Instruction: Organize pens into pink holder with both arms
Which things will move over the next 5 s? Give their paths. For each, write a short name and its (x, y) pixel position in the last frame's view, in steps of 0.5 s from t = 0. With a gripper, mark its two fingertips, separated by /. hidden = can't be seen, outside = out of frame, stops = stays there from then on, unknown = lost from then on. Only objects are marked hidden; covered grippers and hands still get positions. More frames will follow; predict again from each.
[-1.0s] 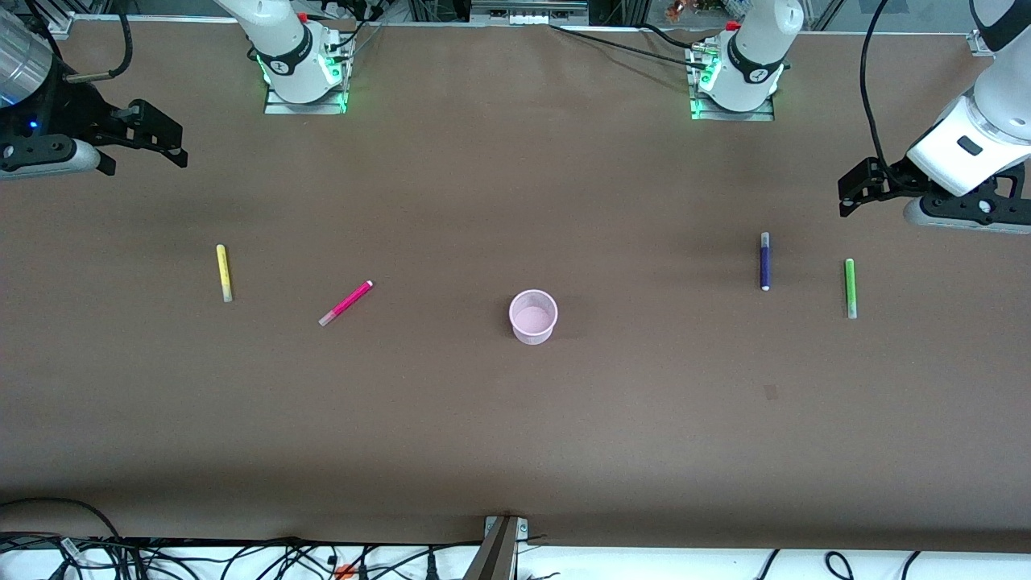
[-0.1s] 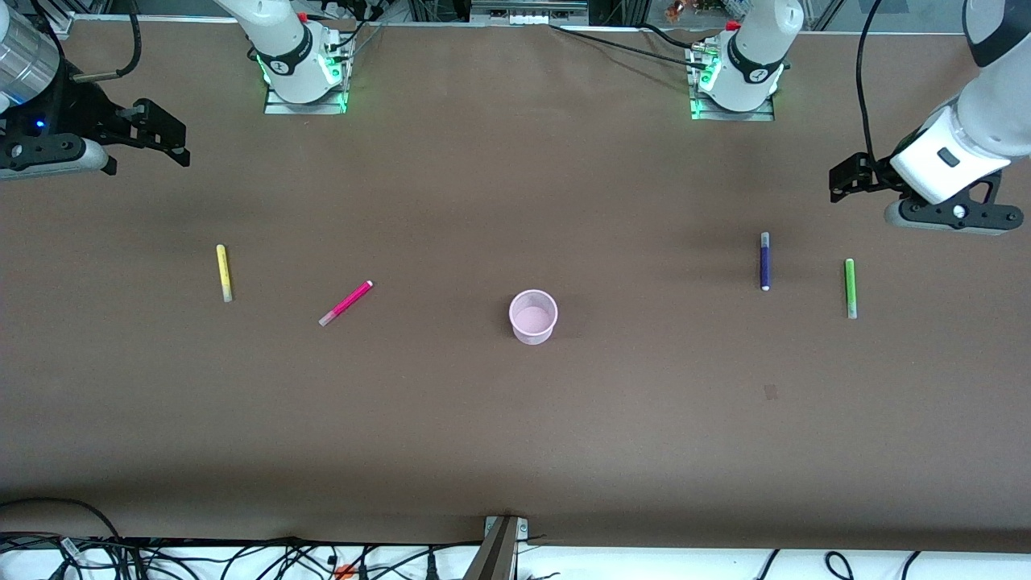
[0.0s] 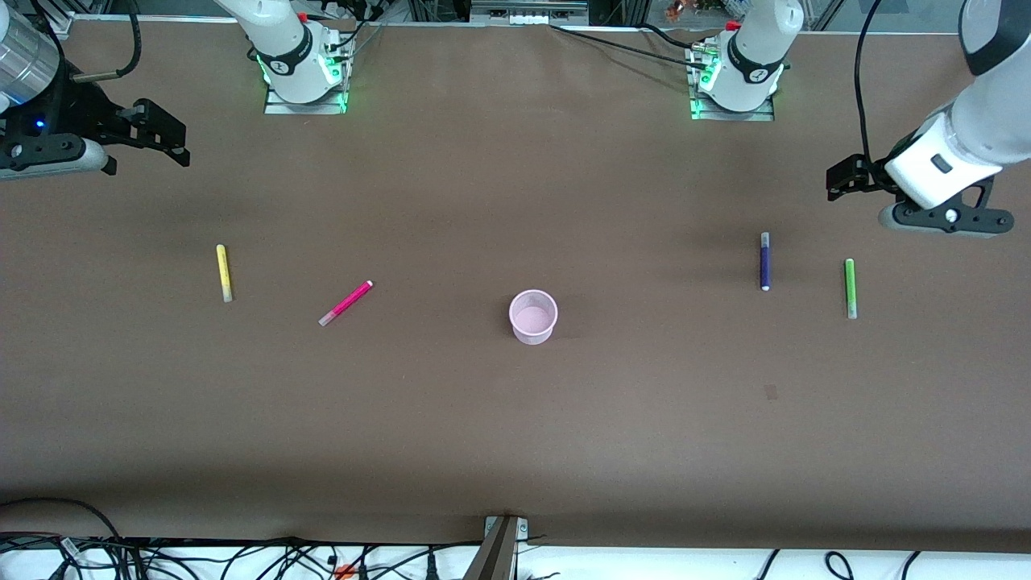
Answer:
purple pen: (765, 261) (765, 261) (765, 261) (765, 261) (765, 261) (769, 261) (780, 258) (743, 273) (656, 289) (570, 305) (529, 311)
robot's left gripper: (831, 194)/(893, 200) (803, 242)/(856, 247) (767, 262)/(812, 270) (745, 276)/(786, 285) (751, 278)/(778, 283) (760, 280)/(768, 282) (775, 281)/(783, 283) (732, 296)/(740, 300) (649, 305)/(653, 313) (564, 309)/(565, 320) (506, 304)/(506, 315)
robot's right gripper: (117, 169)/(185, 162) (123, 173)/(190, 165) (141, 180)/(208, 170) (138, 183)/(205, 173) (133, 188)/(200, 179) (150, 204)/(214, 196) (186, 217)/(248, 207) (261, 254)/(309, 261) (336, 288)/(371, 306) (346, 287)/(372, 302) (355, 289)/(361, 293)

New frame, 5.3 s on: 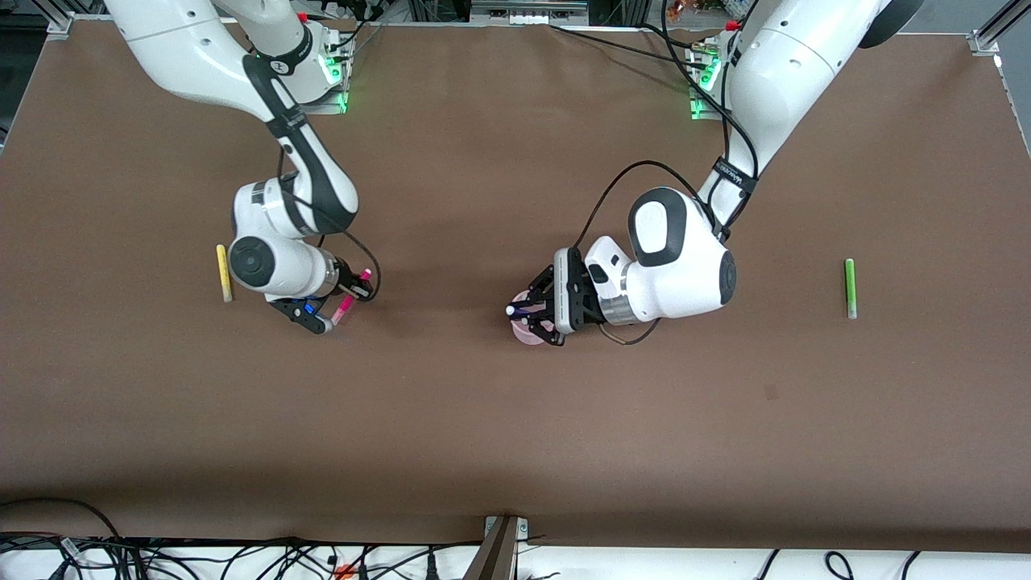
pink pen: (350, 298) (343, 279) (367, 269) (431, 267) (509, 273) (543, 281) (545, 293) (543, 306) (541, 314) stops
robot's left gripper: (512, 308)/(512, 318) (503, 295)/(503, 312) (533, 250)/(533, 300) (641, 244)/(655, 290) (741, 271)/(773, 310) (804, 262)/(854, 299) (844, 221)/(915, 225) (887, 218)/(953, 213) (884, 209)/(950, 204) stops
robot's right gripper: (355, 280)/(362, 284) (349, 258)/(355, 263) (373, 250)/(377, 258) (438, 245)/(441, 253) (523, 260)/(525, 269) (560, 272)/(562, 281) (554, 280)/(556, 288) (550, 279)/(555, 300) (520, 275)/(538, 311) (400, 248)/(440, 268) (218, 188)/(272, 188)

